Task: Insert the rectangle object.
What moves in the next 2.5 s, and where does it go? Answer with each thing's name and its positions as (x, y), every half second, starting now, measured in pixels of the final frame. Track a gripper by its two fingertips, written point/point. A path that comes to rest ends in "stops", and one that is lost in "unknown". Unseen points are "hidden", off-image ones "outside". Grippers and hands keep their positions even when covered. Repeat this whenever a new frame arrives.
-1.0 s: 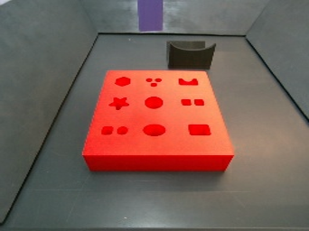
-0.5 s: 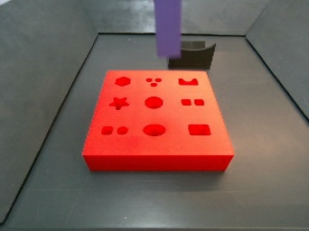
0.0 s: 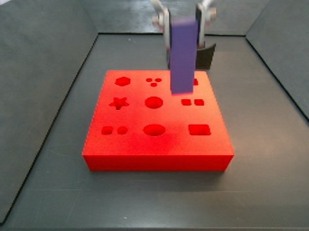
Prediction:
purple rectangular block: (183, 56) (191, 86) (199, 103) (210, 105) (207, 107) (207, 109)
robot gripper: (168, 48)/(200, 46) (177, 81)/(209, 78) (188, 98)/(217, 96) (199, 100)/(228, 99) (195, 102)/(224, 100) (196, 105)/(225, 103)

